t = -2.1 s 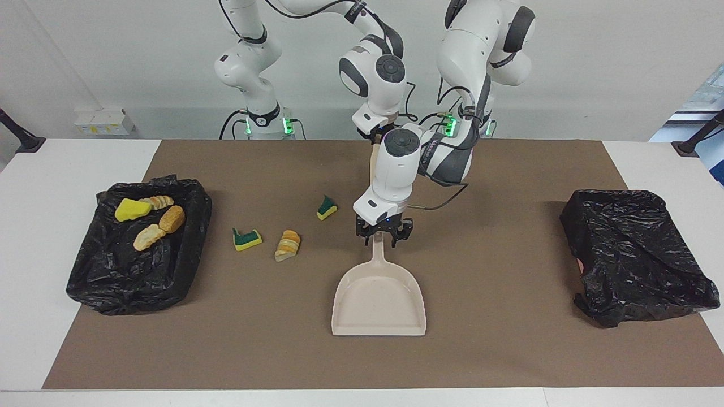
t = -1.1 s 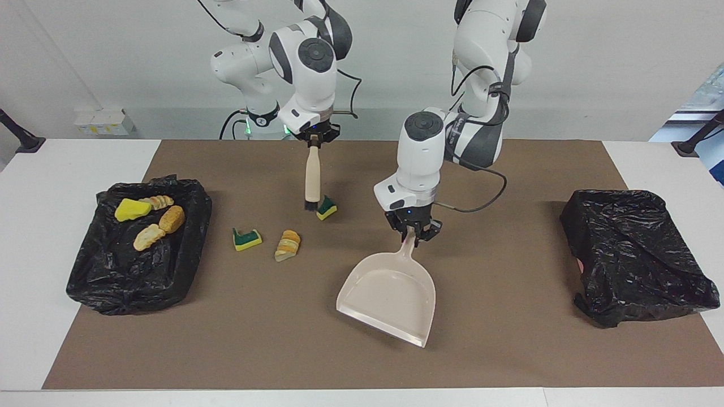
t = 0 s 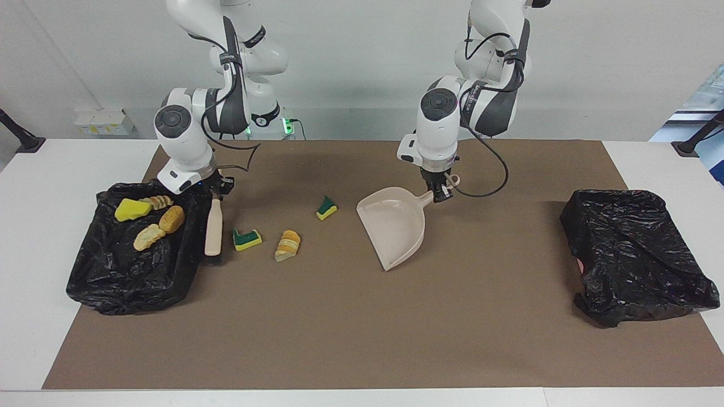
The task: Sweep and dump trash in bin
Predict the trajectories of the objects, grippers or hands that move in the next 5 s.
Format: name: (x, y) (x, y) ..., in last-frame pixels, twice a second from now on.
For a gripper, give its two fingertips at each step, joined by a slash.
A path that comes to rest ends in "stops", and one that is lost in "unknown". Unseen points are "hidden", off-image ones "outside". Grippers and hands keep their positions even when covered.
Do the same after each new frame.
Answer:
beige dustpan: (395, 224) (386, 210) (385, 210) (385, 210) (387, 211) (395, 215) (403, 220) (404, 220) (408, 221) (426, 225) (476, 231)
beige hand brush with black bristles: (214, 228) (238, 231) (280, 229) (336, 216) (361, 205) (338, 210) (337, 230) (365, 227) (379, 207) (363, 196) (356, 186)
larger green and yellow sponge piece: (247, 239) (257, 239) (299, 235) (354, 224) (386, 215) (392, 219) (400, 223) (410, 221) (421, 220) (435, 225) (486, 232)
smaller green and yellow sponge piece: (327, 208) (327, 208) (329, 207) (341, 203) (359, 196) (366, 200) (374, 205) (382, 204) (394, 200) (414, 200) (462, 205)
striped bread piece: (287, 244) (288, 244) (306, 248) (353, 250) (359, 250) (359, 250) (360, 249) (380, 234) (402, 216) (414, 216) (462, 222)
robot's left gripper: (431, 193)/(436, 201) (421, 180)/(426, 187) (420, 180)/(425, 187) (421, 181)/(426, 188) (422, 183)/(427, 190) (429, 186)/(435, 192) (437, 189)/(444, 196) (437, 189)/(444, 196) (440, 190)/(446, 198) (462, 200)/(467, 208) (520, 207)/(526, 216)
robot's right gripper: (212, 199)/(221, 199) (230, 203)/(239, 202) (269, 202)/(278, 201) (325, 190)/(333, 189) (350, 179)/(357, 176) (323, 181)/(332, 179) (313, 207)/(321, 205) (341, 207)/(349, 203) (360, 177)/(367, 173) (338, 173)/(346, 169) (341, 158)/(349, 156)

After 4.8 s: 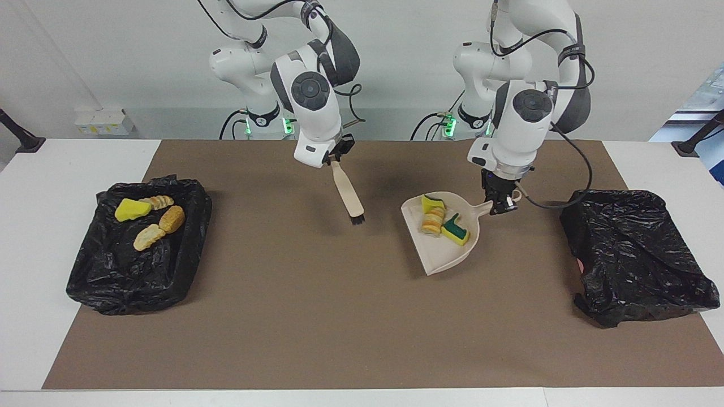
beige dustpan: (445, 230) (527, 230) (621, 225) (669, 228) (699, 225) (714, 222) (720, 217) (717, 215) (685, 227) (604, 244) (532, 265)
beige hand brush with black bristles: (348, 191) (366, 179) (381, 174) (379, 169) stops
larger green and yellow sponge piece: (455, 231) (537, 232) (632, 225) (680, 227) (697, 230) (709, 232) (678, 246) (657, 253) stops
smaller green and yellow sponge piece: (432, 205) (510, 203) (597, 198) (633, 202) (639, 211) (640, 217) stops
striped bread piece: (432, 220) (511, 221) (599, 216) (638, 220) (620, 223) (610, 225) (609, 225) (609, 225) (609, 225) hidden (609, 225)
robot's left gripper: (489, 205)/(494, 213) (578, 204)/(585, 213) (681, 194)/(690, 203) outside outside outside outside outside outside (652, 198)/(663, 208) (568, 211)/(580, 218)
robot's right gripper: (329, 163)/(337, 160) (357, 151)/(365, 150) (375, 151)/(383, 150) (369, 149)/(391, 149) (348, 144)/(378, 142) (288, 154)/(322, 145) (223, 155)/(261, 145) (173, 155)/(213, 151) (165, 148)/(206, 148) stops

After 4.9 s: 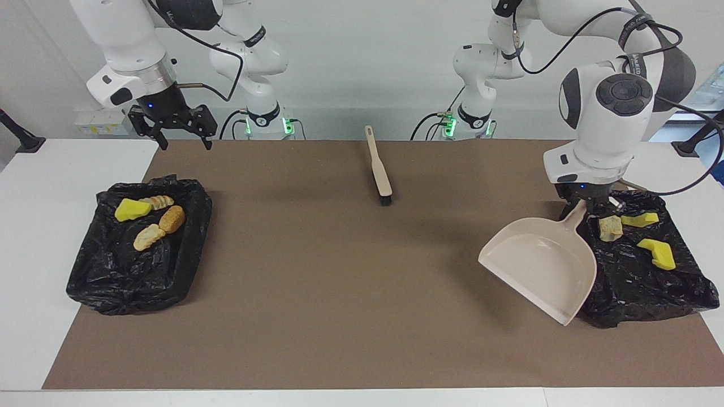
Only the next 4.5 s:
beige dustpan: (540, 265) (467, 265) (426, 274) (405, 276) (394, 270) stops
robot's left gripper: (576, 210)/(589, 217) (483, 210)/(494, 215) (425, 224)/(437, 226) (399, 230)/(409, 231) (389, 227)/(400, 228) (383, 225)/(407, 226) (427, 216)/(461, 217) (511, 170)/(550, 174) (552, 140)/(594, 145) (548, 137)/(589, 142)

